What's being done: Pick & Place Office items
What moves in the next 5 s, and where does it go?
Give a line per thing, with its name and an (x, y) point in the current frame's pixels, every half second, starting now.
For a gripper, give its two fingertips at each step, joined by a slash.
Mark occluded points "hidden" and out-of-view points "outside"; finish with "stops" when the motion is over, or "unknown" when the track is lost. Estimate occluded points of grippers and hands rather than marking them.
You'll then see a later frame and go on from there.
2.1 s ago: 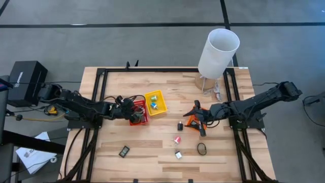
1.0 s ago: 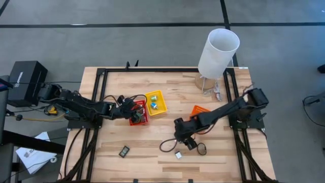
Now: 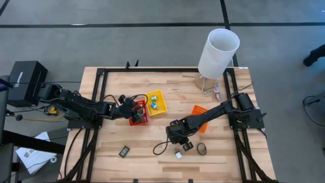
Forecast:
robot's left gripper: (139, 104)/(141, 107) (139, 104)/(141, 107) (139, 104)/(141, 107) (139, 104)/(141, 107) (140, 104)/(142, 107) (141, 105)/(143, 108) (143, 110)/(145, 114) (144, 116)/(145, 119) (150, 123)/(150, 127) (146, 135)/(147, 141) (128, 147)/(132, 153)
robot's right gripper: (178, 142)/(176, 138) (169, 131)/(166, 128) (160, 104)/(159, 100) (159, 103)/(158, 99) (157, 105)/(156, 100) (162, 116)/(161, 113) (171, 118)/(170, 115) (183, 121)/(182, 117) (193, 124)/(192, 120) (188, 127)/(187, 123) (184, 123)/(182, 115)

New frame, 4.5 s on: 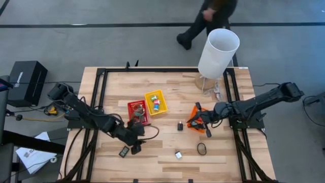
dark rectangular case: (124, 151) hidden hidden hidden hidden hidden (147, 140) (150, 139) (153, 141) stops
robot's left gripper: (146, 135)/(147, 141) (128, 147)/(132, 153) (123, 149)/(127, 155) (121, 150)/(125, 157) (122, 149)/(124, 154) (127, 147)/(130, 151) (143, 142)/(144, 147) (146, 140)/(147, 145) (151, 141)/(152, 146) (155, 138)/(156, 143) (156, 137)/(156, 143)
robot's right gripper: (188, 127)/(187, 123) (184, 123)/(182, 115) (181, 119)/(179, 110) (179, 118)/(178, 109) (179, 118)/(177, 109) (173, 127)/(171, 119) (159, 139)/(156, 134) (156, 144)/(152, 139) (154, 144)/(151, 139) stops

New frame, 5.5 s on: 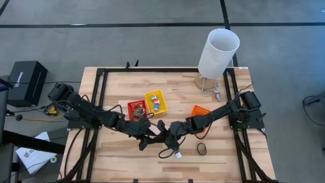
dark rectangular case: (153, 140) hidden hidden hidden hidden hidden hidden (202, 123) stops
robot's left gripper: (156, 135)/(157, 142) (157, 133)/(158, 140) (159, 122)/(161, 129) stops
robot's right gripper: (155, 142)/(154, 141) (170, 130)/(169, 128) (195, 119)/(195, 117) (198, 115)/(199, 113) (202, 119)/(203, 117) (203, 122)/(204, 118) (203, 123)/(205, 117) (198, 151)/(199, 143) (199, 163)/(199, 155) (200, 161)/(201, 154) (201, 158)/(202, 152)

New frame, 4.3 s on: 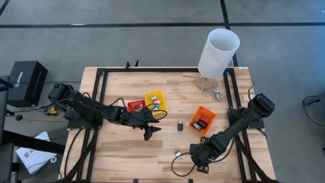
dark cord loop: hidden hidden hidden hidden (187, 132) (175, 116) (162, 124) (163, 122) (163, 119) stops
robot's left gripper: (159, 122)/(161, 129) (159, 122)/(161, 129) (160, 122)/(161, 129) (160, 122)/(161, 129) (161, 121)/(161, 129) (164, 121)/(163, 129) (162, 112)/(163, 119) (159, 113)/(160, 120) (158, 113)/(160, 120) (157, 111)/(159, 117) (160, 112)/(162, 118)
robot's right gripper: (199, 163)/(200, 156) (201, 159)/(202, 152) (201, 155)/(202, 152) (195, 159)/(195, 159) (188, 138)/(188, 137) (173, 121)/(172, 120) (160, 128)/(160, 127) (160, 124)/(160, 124) stops

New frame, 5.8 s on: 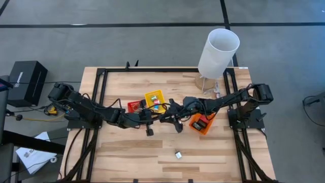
dark cord loop: (160, 118) (152, 119) hidden hidden hidden (138, 116) stops
robot's left gripper: (162, 114)/(162, 115) (153, 113)/(153, 114) (141, 110)/(142, 110) (137, 109)/(138, 111) (139, 103)/(143, 108) (146, 103)/(148, 108) (147, 103)/(149, 108) stops
robot's right gripper: (160, 121)/(159, 118) (162, 123)/(161, 118) (164, 125)/(164, 121) (164, 126)/(164, 122) (164, 125)/(164, 121) (167, 129)/(165, 124) (175, 132)/(171, 125) (183, 132)/(177, 127) (182, 130)/(176, 126) (181, 128)/(176, 123) (184, 128)/(181, 121)

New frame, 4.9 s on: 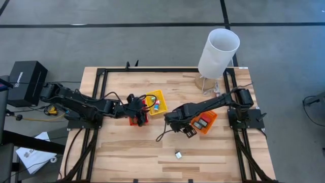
robot's right gripper: (184, 129)/(180, 123) (184, 126)/(181, 119) (185, 126)/(184, 119) (186, 125)/(185, 121) (176, 123)/(175, 119) (157, 110)/(157, 105) (156, 112)/(156, 107) (157, 112)/(157, 104) (164, 116)/(164, 109) (173, 121)/(174, 114) (182, 137)/(183, 129)

